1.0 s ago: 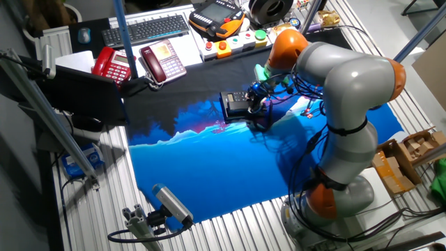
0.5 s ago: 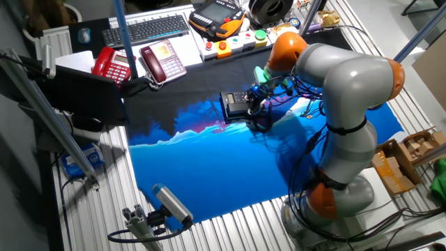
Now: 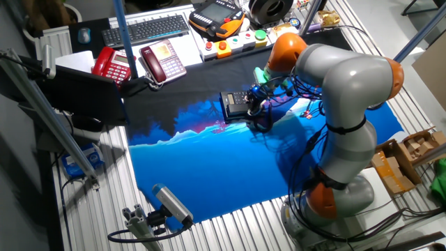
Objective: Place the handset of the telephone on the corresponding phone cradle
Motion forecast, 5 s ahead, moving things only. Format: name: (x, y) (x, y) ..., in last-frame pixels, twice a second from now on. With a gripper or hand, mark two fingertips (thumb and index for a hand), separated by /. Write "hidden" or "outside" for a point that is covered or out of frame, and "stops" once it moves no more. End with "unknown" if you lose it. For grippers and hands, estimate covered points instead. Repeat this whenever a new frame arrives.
gripper: (246, 104)/(248, 112) (246, 105)/(248, 113) (246, 105)/(248, 113) (245, 105)/(248, 113) (245, 105)/(247, 114) (245, 104)/(248, 114) (246, 102)/(248, 112) (248, 99)/(250, 109) (251, 98)/(252, 102) (256, 98)/(256, 98) (261, 94)/(261, 94)

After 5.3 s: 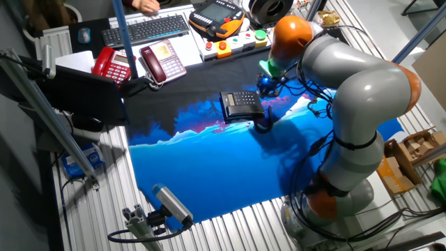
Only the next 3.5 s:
human hand: (159, 6)/(156, 12) (155, 9)/(153, 15) (155, 9)/(153, 15) (155, 10)/(154, 16) (156, 10)/(154, 16) (156, 11)/(154, 17) (160, 11)/(159, 18) (171, 12)/(170, 20)

